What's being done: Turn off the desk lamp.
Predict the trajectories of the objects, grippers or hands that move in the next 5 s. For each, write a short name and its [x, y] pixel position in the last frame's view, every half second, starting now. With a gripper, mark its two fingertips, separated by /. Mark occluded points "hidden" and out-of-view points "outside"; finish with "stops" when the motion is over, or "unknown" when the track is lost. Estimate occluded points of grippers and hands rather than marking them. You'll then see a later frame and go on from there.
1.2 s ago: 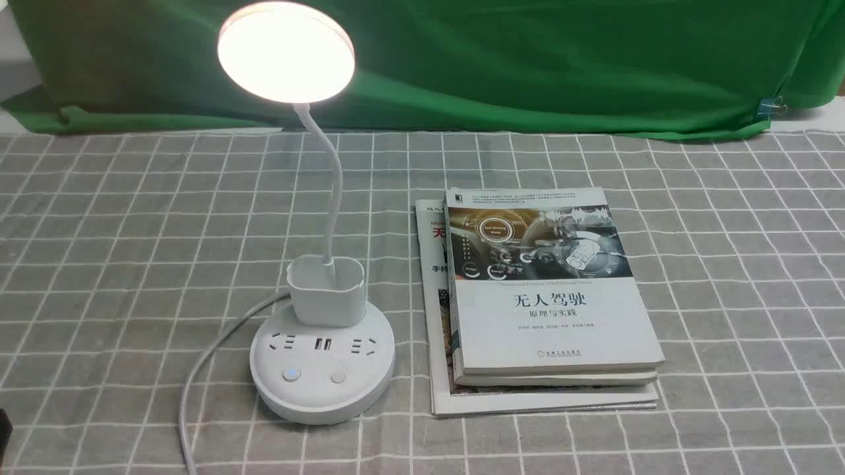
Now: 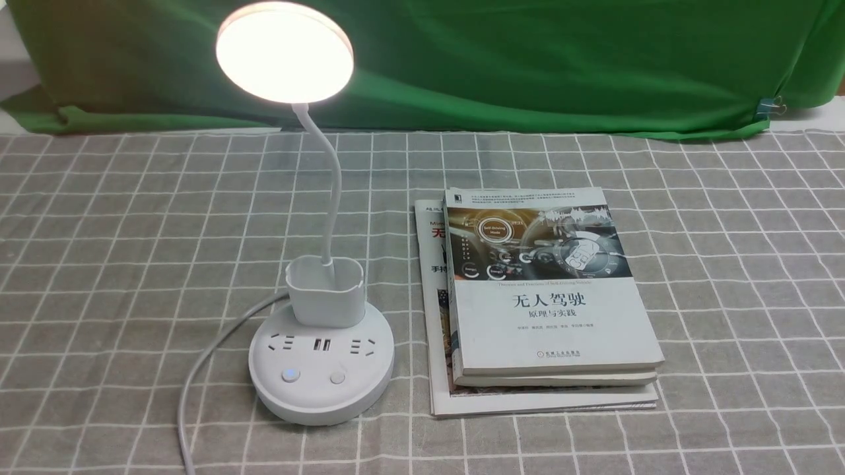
robot's left gripper: outside [59, 369]/[62, 368] [290, 384]/[291, 384] [337, 367]/[339, 367] [345, 384]/[347, 385] [328, 353]/[330, 353] [250, 371]/[252, 371] [201, 378]/[203, 379] [153, 328]/[155, 329] outside [24, 427]/[27, 427]

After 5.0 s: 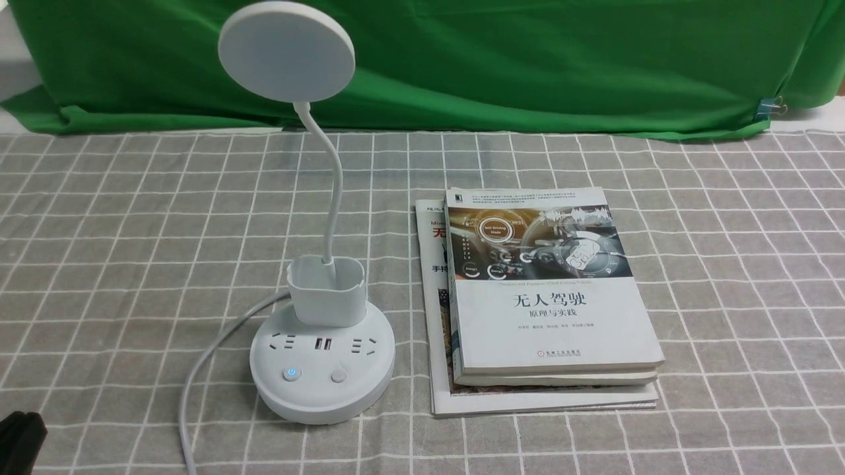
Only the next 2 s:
robot's left gripper: [24, 427]/[27, 427] [2, 425]/[6, 425] stops

